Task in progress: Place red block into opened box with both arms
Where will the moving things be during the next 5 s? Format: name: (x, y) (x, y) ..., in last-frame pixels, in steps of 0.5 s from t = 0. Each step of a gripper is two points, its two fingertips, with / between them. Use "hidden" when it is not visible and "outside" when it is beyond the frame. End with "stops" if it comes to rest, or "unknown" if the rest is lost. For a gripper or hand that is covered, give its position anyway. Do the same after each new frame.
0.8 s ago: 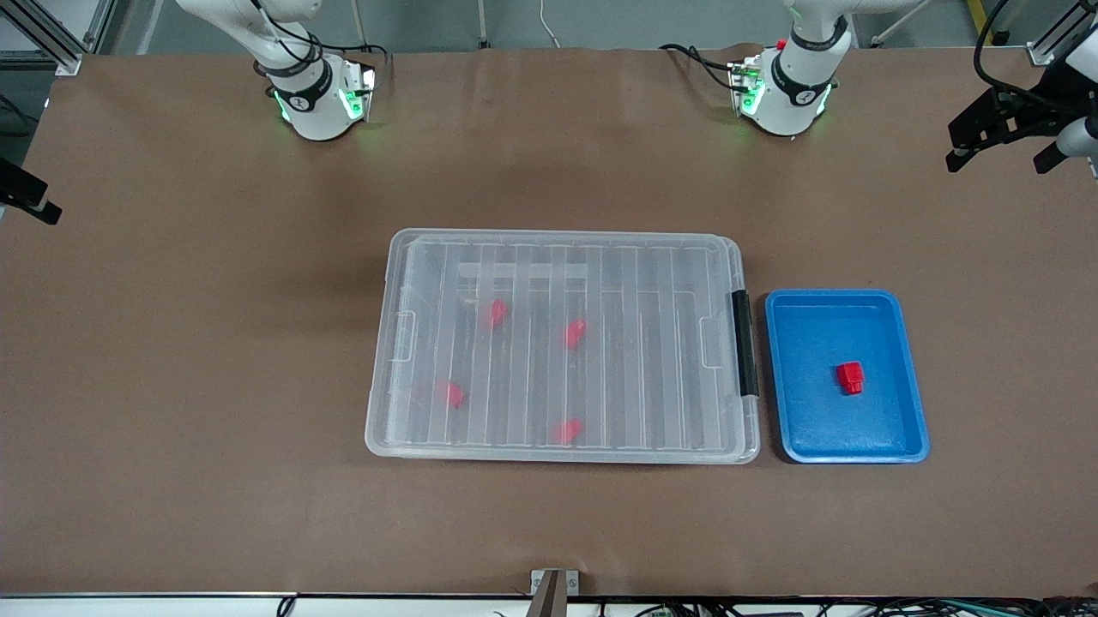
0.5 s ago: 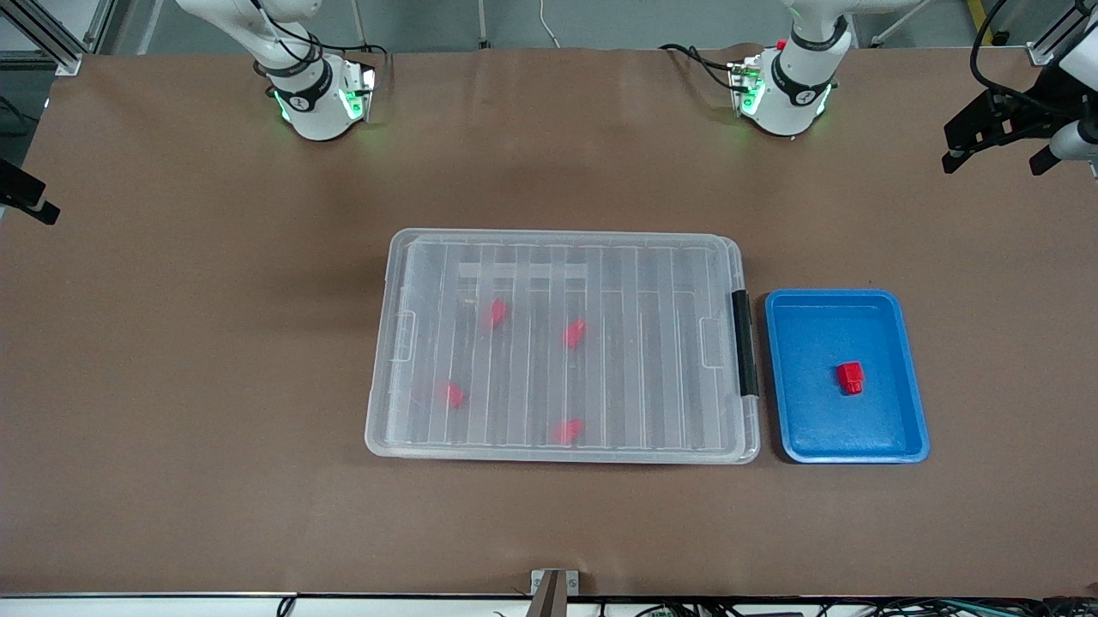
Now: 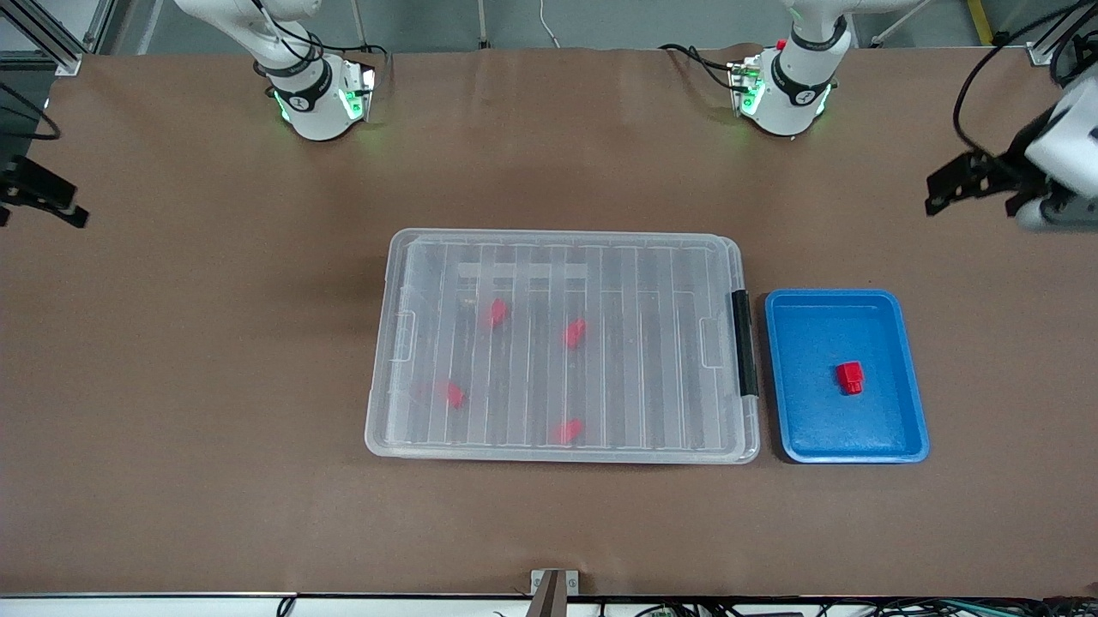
red block: (849, 377) (849, 377) (849, 377) (849, 377) (855, 374) (863, 349) (730, 309) hidden hidden (650, 338) (650, 338)
clear plastic box lid: (559, 344) (559, 344) (559, 344) (558, 344) (543, 344) (503, 344) (453, 344) stops
robot's left gripper: (931, 211)/(1004, 212) (860, 315)/(918, 316) (843, 352)/(892, 350) (839, 378)/(880, 374) (842, 387)/(858, 384) (854, 359)/(873, 356) (725, 314)/(745, 311) (652, 328)/(670, 327) (647, 342)/(664, 341) (639, 343)/(674, 342) (662, 338)/(715, 333)
robot's right gripper: (12, 221)/(85, 222) (194, 301)/(257, 297) (322, 342)/(377, 339) (332, 344)/(384, 343) (328, 346)/(380, 346) (283, 354)/(335, 353) (226, 355)/(280, 351) (201, 348)/(258, 346) (67, 280)/(130, 293) (18, 221)/(82, 237) (17, 221)/(83, 236)

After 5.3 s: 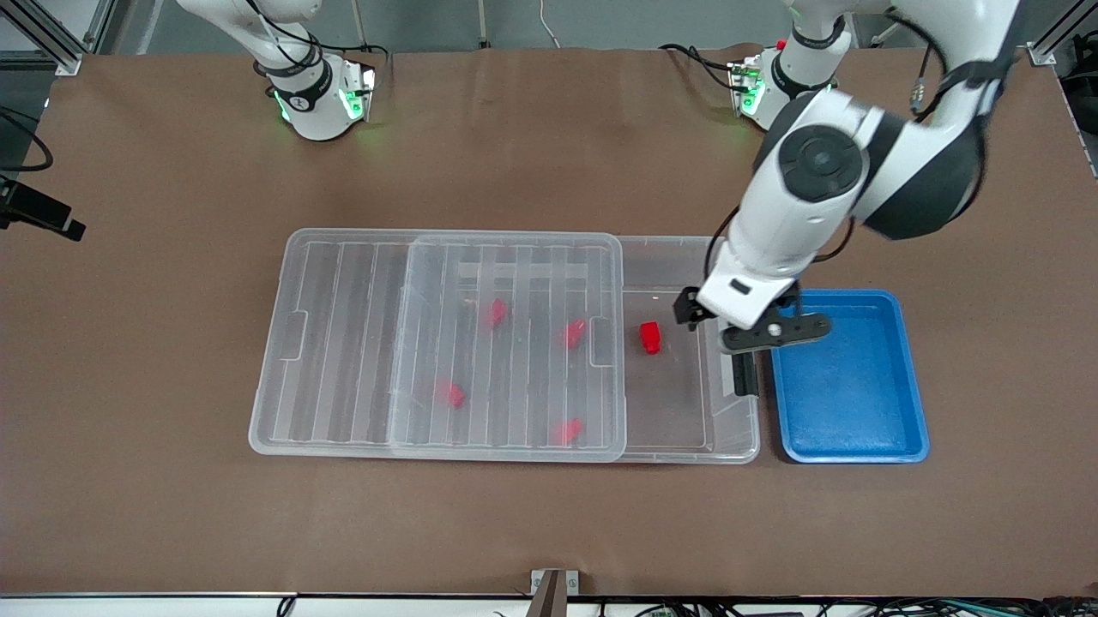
clear plastic box lid: (446, 344) (446, 344) (446, 344) (446, 344) (446, 344) (449, 344) (478, 344) (517, 343) (537, 343) stops
robot's left gripper: (691, 325)/(750, 316) (831, 294)/(904, 279) (952, 214)/(1035, 205) (969, 173)/(1049, 169) (949, 170)/(1029, 169) (930, 171)/(1009, 172) (931, 177)/(1009, 178) (932, 182)/(1009, 183) (927, 185)/(1004, 187) (909, 206)/(985, 209) (904, 211)/(979, 215)
robot's right gripper: (12, 222)/(80, 233) (10, 222)/(78, 232) (12, 222)/(81, 232) (95, 265)/(123, 264) (221, 324)/(221, 324) (271, 324)/(272, 324) (301, 322)/(301, 322) (343, 320)/(343, 320) (363, 323)/(363, 322) (277, 336)/(290, 334) (105, 274)/(165, 279)

